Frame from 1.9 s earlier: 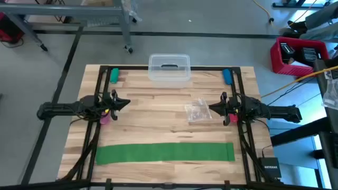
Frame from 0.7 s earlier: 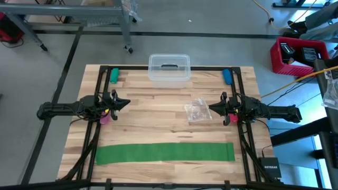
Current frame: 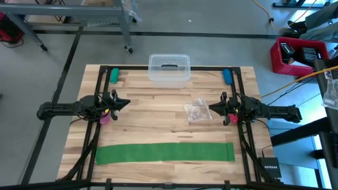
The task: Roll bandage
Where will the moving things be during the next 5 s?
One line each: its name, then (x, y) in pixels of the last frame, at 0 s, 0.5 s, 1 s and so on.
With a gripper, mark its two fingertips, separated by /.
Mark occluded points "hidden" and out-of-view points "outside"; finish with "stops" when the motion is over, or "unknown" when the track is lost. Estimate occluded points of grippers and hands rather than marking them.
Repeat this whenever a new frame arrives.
robot's left gripper: (131, 102)/(131, 102) (131, 102)/(131, 102) (130, 97)/(130, 97) (137, 98)/(137, 98) (169, 121)/(169, 121) (185, 146)/(185, 146) (185, 149)/(185, 149) (176, 148)/(176, 148) (173, 147)/(173, 147) (189, 141)/(189, 141) (195, 131)/(195, 136)
robot's right gripper: (209, 108)/(209, 107) (209, 108)/(209, 107) (209, 107)/(209, 106) (211, 103)/(211, 102) (218, 111)/(217, 110) (221, 116)/(220, 115) (220, 117)/(220, 115) (215, 119)/(214, 118) (217, 121)/(217, 120) (224, 134)/(224, 132) (230, 149)/(230, 148)

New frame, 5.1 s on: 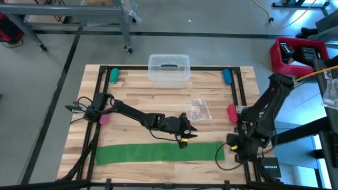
robot's left gripper: (197, 130)/(198, 135) (209, 135)/(209, 140) (209, 136)/(209, 141) (208, 137)/(208, 141) (208, 136)/(208, 141) (205, 139)/(205, 144) (205, 137)/(205, 142) (205, 137)/(206, 141) (207, 140)/(206, 145) stops
robot's right gripper: (231, 151)/(231, 149) (228, 156)/(228, 154) (226, 161)/(229, 156) (217, 158)/(222, 153) (218, 155)/(220, 152) (217, 152)/(218, 149) stops

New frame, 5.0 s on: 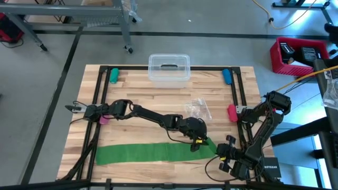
green bandage: (158, 152) (158, 152) (163, 149) (171, 138) (176, 123) (179, 112) (175, 106) (173, 103) (178, 109) (179, 113) (179, 114)
robot's left gripper: (207, 142)/(207, 146) (207, 146)/(207, 147) (208, 128)/(208, 128) (201, 99)/(201, 99) (196, 76)/(196, 76) (188, 73)/(188, 74) (176, 71)/(176, 71) (166, 69)/(166, 70) (180, 81)/(181, 82) (180, 88)/(180, 89) (181, 89)/(181, 90)
robot's right gripper: (214, 152)/(215, 148) (217, 154)/(218, 150) (223, 157)/(224, 150) (216, 133)/(219, 123) (203, 128)/(207, 120) (191, 131)/(193, 122) (194, 117)/(197, 107) (198, 108)/(198, 97) (195, 109)/(196, 98) (196, 108)/(198, 98) (189, 113)/(190, 102)

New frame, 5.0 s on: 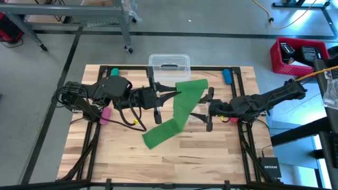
green bandage: (179, 114) (178, 114) (178, 113) (179, 113) (180, 112) (184, 111) (190, 113) (199, 121) (203, 128) (207, 123) (207, 111)
robot's left gripper: (181, 89)/(181, 90) (181, 88)/(181, 89) (181, 87)/(181, 88) (181, 88)/(181, 89) (181, 89)/(181, 90) (179, 71)/(179, 72) (179, 71)/(179, 72) (184, 81)/(184, 81) (186, 92)/(186, 92) (185, 114)/(185, 114) (186, 130)/(186, 130)
robot's right gripper: (189, 113)/(190, 102) (194, 110)/(195, 100) (192, 112)/(193, 101) (185, 110)/(186, 103) (185, 108)/(185, 107) (187, 122)/(187, 121) (198, 141)/(198, 141) (210, 148)/(210, 148) (212, 154)/(212, 154) (225, 119)/(225, 119) (216, 81)/(216, 81)

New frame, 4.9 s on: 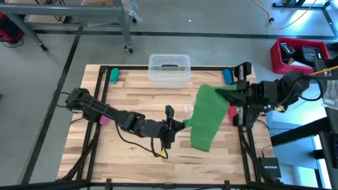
green bandage: (209, 113) (201, 104) (195, 117) (190, 124) (189, 123) (186, 127) (185, 132) (187, 133) (189, 132) (191, 128) (193, 118)
robot's left gripper: (186, 127)/(186, 127) (184, 141)/(184, 141) (184, 142)/(184, 142) (183, 140)/(183, 140) (181, 133)/(181, 133) (182, 128)/(182, 128) (183, 129)/(183, 129) (184, 129)/(184, 129) (187, 128)/(187, 128) (185, 127)/(185, 128) (181, 139)/(181, 140)
robot's right gripper: (218, 88)/(218, 88) (201, 66)/(201, 66) (187, 83)/(189, 79) (185, 104)/(187, 95) (190, 101)/(191, 91) (191, 103)/(192, 93) (207, 115)/(208, 105) (203, 133)/(203, 124) (199, 134)/(198, 127) (199, 139)/(199, 139) (202, 109)/(202, 109)

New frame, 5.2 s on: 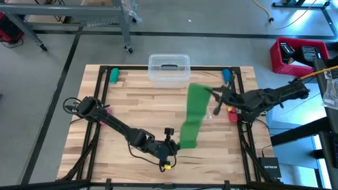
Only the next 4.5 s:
green bandage: (194, 115) (193, 119) (192, 123) (191, 125) (191, 127) (192, 125) (192, 124) (191, 126) (193, 116) (193, 116)
clear plastic wrapper: (198, 110) (197, 110) (196, 110) (193, 113) (191, 116) stops
robot's left gripper: (180, 147)/(180, 148) (181, 154)/(181, 155) (178, 156)/(178, 157) (175, 153)/(175, 154) (179, 132)/(179, 132) (182, 121)/(182, 122) (182, 124)/(182, 124) (181, 130)/(181, 130) (184, 114)/(184, 114) (184, 114)/(184, 114)
robot's right gripper: (205, 88)/(205, 87) (201, 93)/(203, 89) (204, 108)/(207, 97) (211, 112)/(212, 101) (208, 126)/(207, 113) (197, 126)/(197, 113) (195, 115)/(195, 114) (194, 110)/(194, 109) (197, 116)/(198, 106) (197, 125)/(198, 114)

